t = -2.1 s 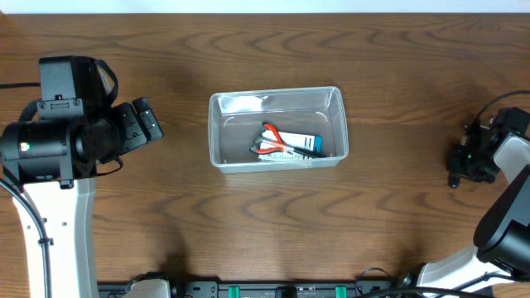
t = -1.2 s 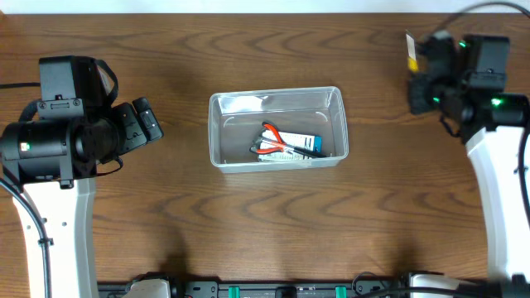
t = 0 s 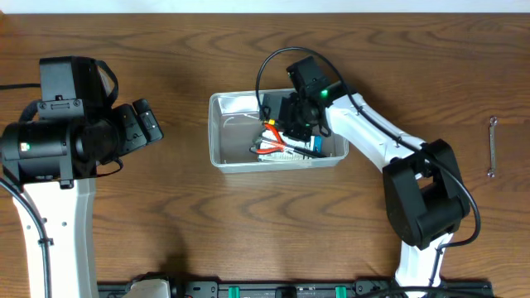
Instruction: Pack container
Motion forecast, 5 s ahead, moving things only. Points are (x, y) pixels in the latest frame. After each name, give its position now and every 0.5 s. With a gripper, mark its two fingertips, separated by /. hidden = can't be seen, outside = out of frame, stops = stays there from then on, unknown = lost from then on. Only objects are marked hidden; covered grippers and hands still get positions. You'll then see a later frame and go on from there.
small silver wrench: (492, 147) (492, 147) (492, 147) (492, 147) (492, 147) (492, 147) (484, 143) (477, 139) (449, 124) (344, 59) (295, 114)
robot's left gripper: (103, 146)/(150, 123) (103, 147)/(151, 124) (103, 147)/(151, 124) (103, 150)/(151, 127) (103, 151)/(151, 128) (103, 151)/(151, 128) (103, 151)/(151, 128) (103, 151)/(151, 128) (56, 144)/(99, 110) (44, 152)/(87, 117) (46, 156)/(89, 120)
robot's right gripper: (282, 130)/(283, 121) (298, 129)/(317, 97) (498, 70)/outside (489, 117)/(518, 126) (483, 131)/(512, 140) (484, 138)/(509, 148) (489, 140)/(501, 144) (494, 142)/(494, 142) (453, 120)/(453, 120) (326, 55)/(326, 55) (268, 124)/(268, 124)

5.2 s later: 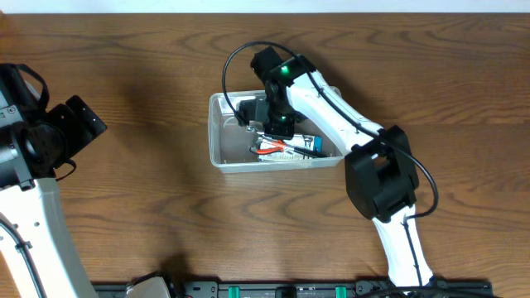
robot's left gripper: (46, 156)/(89, 120) (51, 151)/(96, 119) (96, 92)/(151, 87) (107, 91)/(162, 89) (93, 166)/(151, 160) (94, 202)/(150, 194) stops
robot's right gripper: (272, 137)/(273, 134) (271, 131)/(275, 109) (375, 8)/outside (431, 37)/(481, 39) (418, 132)/(472, 132) (399, 199)/(448, 198) (395, 205)/(444, 202) (393, 202)/(443, 197) (392, 164)/(442, 160) (384, 168)/(430, 165) (385, 168)/(432, 165)

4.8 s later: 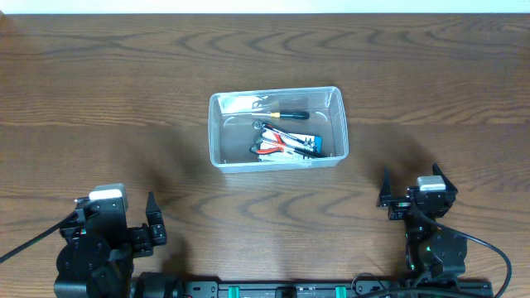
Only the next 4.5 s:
robot's left gripper: (94, 202)/(150, 195) (94, 202)/(150, 195) (94, 202)/(150, 195) (91, 196)/(147, 187) (114, 168)/(162, 159) (142, 168)/(186, 165) (155, 165)/(199, 170) stops

